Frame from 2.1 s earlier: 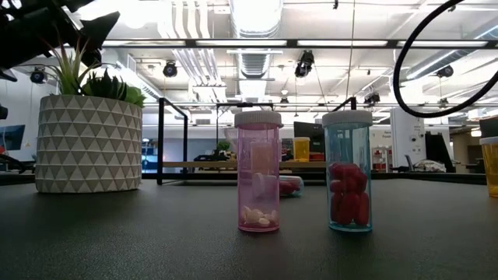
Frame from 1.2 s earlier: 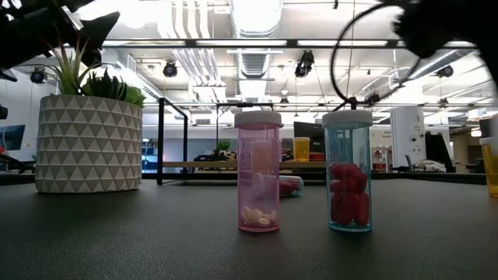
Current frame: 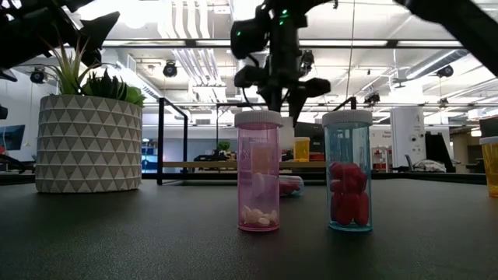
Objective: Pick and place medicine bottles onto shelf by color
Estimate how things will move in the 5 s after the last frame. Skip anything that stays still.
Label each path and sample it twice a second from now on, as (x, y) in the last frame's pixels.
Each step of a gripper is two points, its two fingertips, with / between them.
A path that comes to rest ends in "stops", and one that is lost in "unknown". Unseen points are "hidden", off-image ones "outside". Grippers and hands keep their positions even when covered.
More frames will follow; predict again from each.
white medicine bottle: (286, 133) (280, 137) (274, 141) (268, 144) (261, 143) (261, 143) (263, 144) (264, 145) (262, 143) stops
right gripper: (277, 124)/(295, 128) (272, 129)/(288, 131) (266, 133)/(282, 135) (261, 137)/(274, 138) (257, 138)/(267, 136) (257, 138)/(267, 136) (257, 138)/(269, 138) (257, 138)/(271, 138) (255, 137)/(268, 137) stops

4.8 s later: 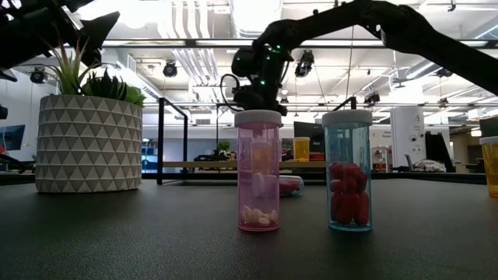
right gripper: (254, 138)/(265, 137) (254, 140)/(265, 139) (252, 141)/(268, 141) (250, 142)/(269, 143) (251, 128)/(271, 131) (269, 83)/(286, 89) (315, 69)/(334, 70) (389, 87)/(402, 87) (462, 104)/(471, 104) (484, 134)/(496, 134) (475, 145)/(496, 145)

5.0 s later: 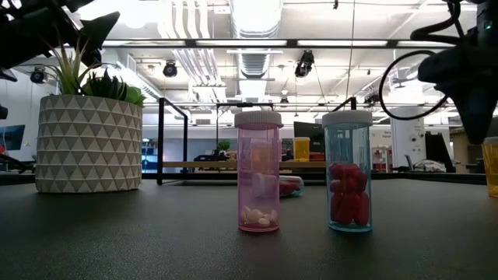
orange pill bottle: (495, 167) (495, 167) (485, 158) (435, 130) (361, 116) (327, 121) (312, 131) (310, 142) (308, 147) (303, 148) (304, 148)
right gripper: (475, 145)/(496, 145) (479, 149)/(496, 148) (467, 139)/(491, 137) (411, 114)/(444, 108) (345, 102)/(367, 98) (317, 109)/(334, 106) (306, 121)/(318, 118) (306, 134)/(315, 130) (304, 139)/(313, 135) (300, 139)/(309, 135) (299, 133)/(308, 132)

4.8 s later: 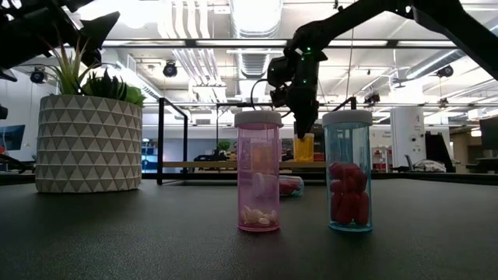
left gripper: (119, 12)/(101, 62) (119, 12)/(101, 62) (119, 12)/(101, 62) (119, 12)/(101, 62) (119, 12)/(101, 62) (119, 12)/(101, 62) (119, 12)/(101, 62) (116, 10)/(98, 61) (113, 7)/(96, 59) (133, 33)/(118, 65) (153, 59)/(140, 72)
right gripper: (300, 139)/(309, 135) (298, 125)/(308, 127) (297, 91)/(310, 96) (309, 61)/(322, 70) (335, 57)/(351, 66) (339, 64)/(359, 74) (336, 72)/(356, 81) (332, 87)/(351, 94) (328, 103)/(347, 107) (333, 103)/(351, 109) (338, 103)/(356, 111)

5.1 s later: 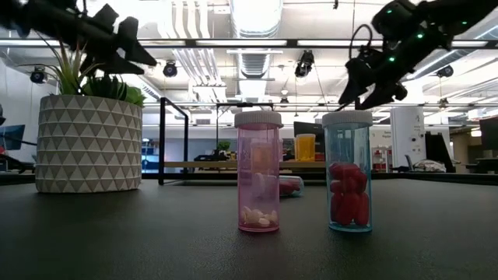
white medicine bottle: (261, 149) (269, 149) stops
orange pill bottle: (306, 148) (315, 148) stops
wooden shelf with black frame: (259, 148) (269, 148) stops
left gripper: (157, 64)/(144, 73) (157, 73)/(143, 78) (151, 89)/(134, 90) (148, 121)/(124, 120) (146, 152)/(121, 149) (145, 156)/(123, 154) (144, 156)/(128, 155) (153, 134)/(133, 134) (152, 135)/(132, 135) (153, 135)/(132, 136) (153, 142)/(130, 143)
right gripper: (338, 103)/(356, 111) (339, 91)/(358, 99) (341, 74)/(360, 84) (349, 65)/(367, 76) (357, 71)/(375, 83) (363, 96)/(381, 106) (366, 100)/(384, 110) stops

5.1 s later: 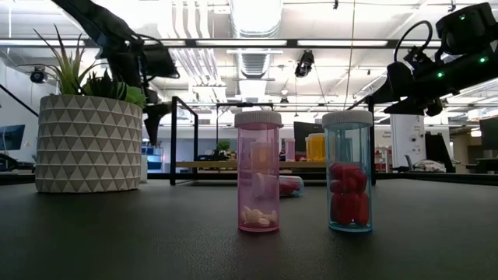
white medicine bottle: (138, 167) (138, 167) (139, 156) (157, 123) (194, 79) (234, 90) (254, 120) (256, 140) (257, 144) stops
left gripper: (153, 145)/(128, 145) (149, 160)/(127, 158) (147, 149)/(130, 148) (164, 116)/(148, 116) (197, 71)/(184, 71) (236, 79)/(222, 80) (259, 111)/(243, 112) (263, 130)/(247, 131) (264, 135)/(249, 136) stops

